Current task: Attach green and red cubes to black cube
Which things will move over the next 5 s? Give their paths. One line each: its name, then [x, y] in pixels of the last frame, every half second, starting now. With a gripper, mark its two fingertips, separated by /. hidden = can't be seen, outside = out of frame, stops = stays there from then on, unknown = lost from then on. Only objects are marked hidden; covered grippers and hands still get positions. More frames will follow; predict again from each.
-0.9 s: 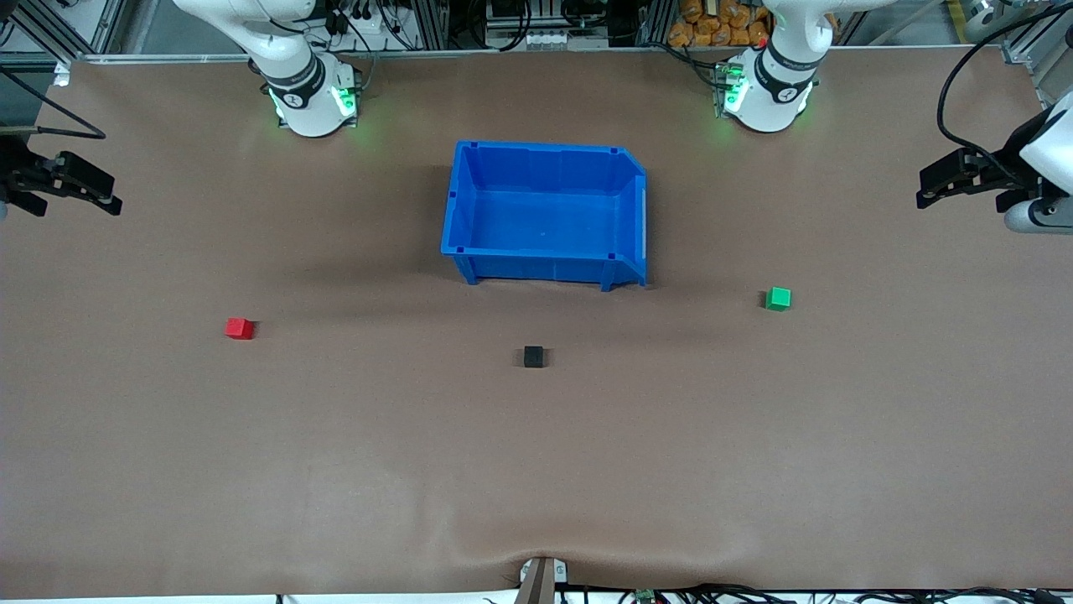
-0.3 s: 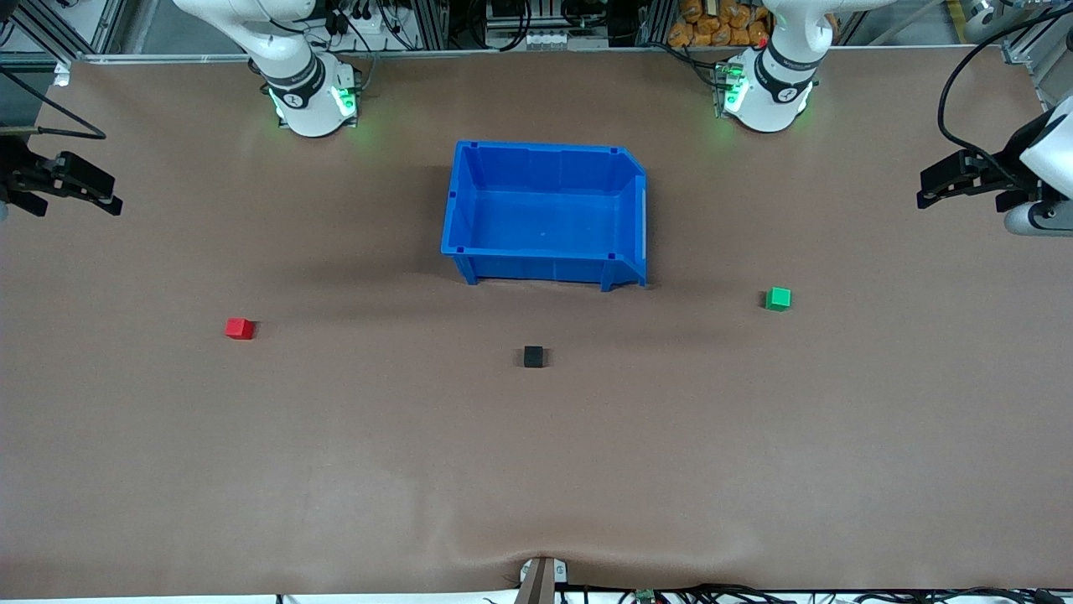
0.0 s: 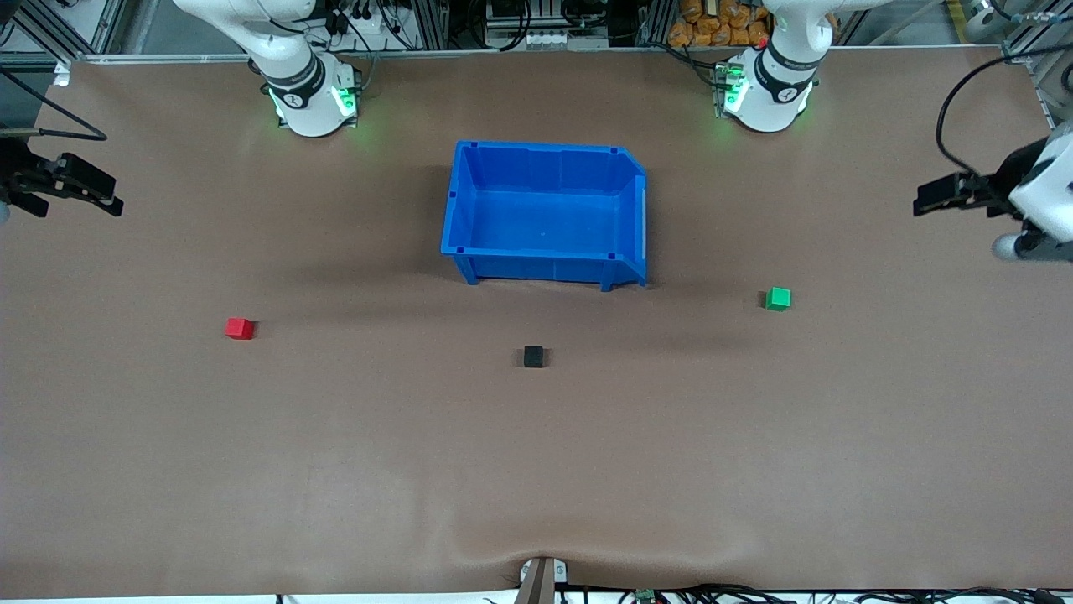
red cube: [240, 329] [240, 329] [240, 329] [240, 329] [276, 336] [353, 350] [427, 362] [478, 359] [501, 358] [511, 357] [513, 357]
green cube: [778, 299] [778, 299] [778, 299] [778, 299] [778, 299] hidden hidden [739, 332] [651, 350] [606, 361] [578, 357]
robot's left gripper: [920, 212]/[990, 211] [848, 263]/[905, 263] [795, 277]/[843, 278] [770, 284]/[813, 285] [762, 295]/[804, 297] [764, 303]/[795, 305] [772, 312]/[790, 310] [746, 342]/[761, 331] [662, 363]/[666, 344] [616, 373]/[614, 354] [590, 362]/[587, 344]
robot's right gripper: [50, 211]/[119, 210] [66, 230]/[130, 230] [146, 300]/[189, 306] [214, 328]/[249, 335] [239, 329]/[255, 331] [297, 337]/[311, 346] [429, 357]/[437, 375] [478, 353]/[481, 372] [502, 354]/[504, 372] [501, 345]/[505, 379] [484, 360]/[487, 404]

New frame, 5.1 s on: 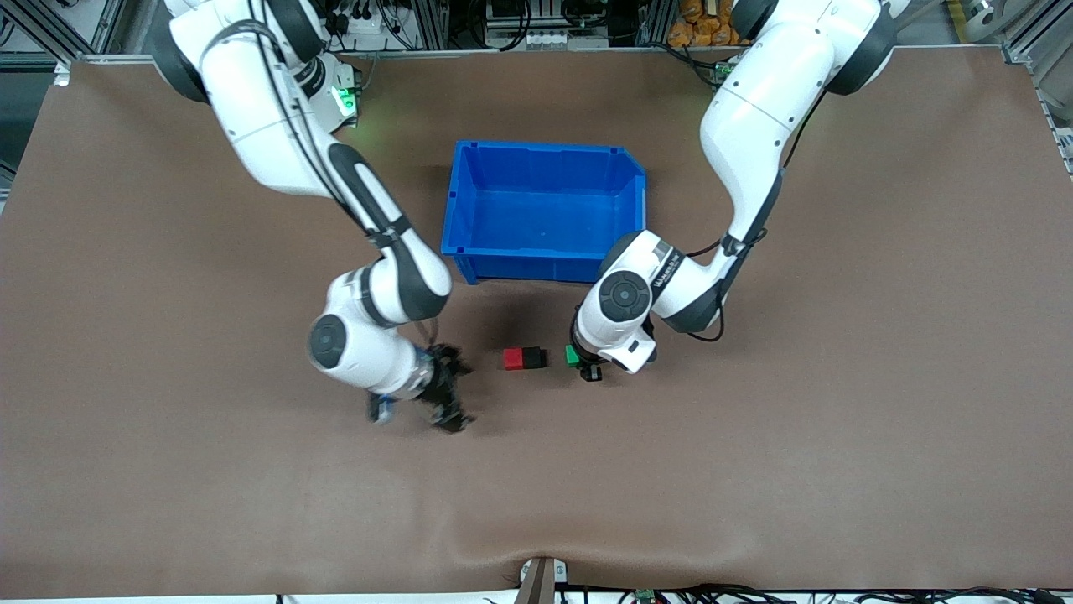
robot's left gripper: [587, 360]/[584, 342] [570, 354]/[567, 336] [565, 366]/[563, 348] [561, 374]/[561, 343] [581, 384]/[595, 341] [687, 373]/[715, 331] [794, 342]/[838, 309] [870, 278]/[931, 262] [901, 225]/[971, 226] [904, 212]/[976, 213] [898, 208]/[972, 210]
robot's right gripper: [470, 372]/[473, 417] [323, 415]/[330, 465] [159, 365]/[193, 401] [39, 230]/[99, 244] [58, 193]/[119, 202] [21, 181]/[92, 192] [25, 179]/[96, 190] [29, 182]/[100, 193] [33, 188]/[102, 197] stops

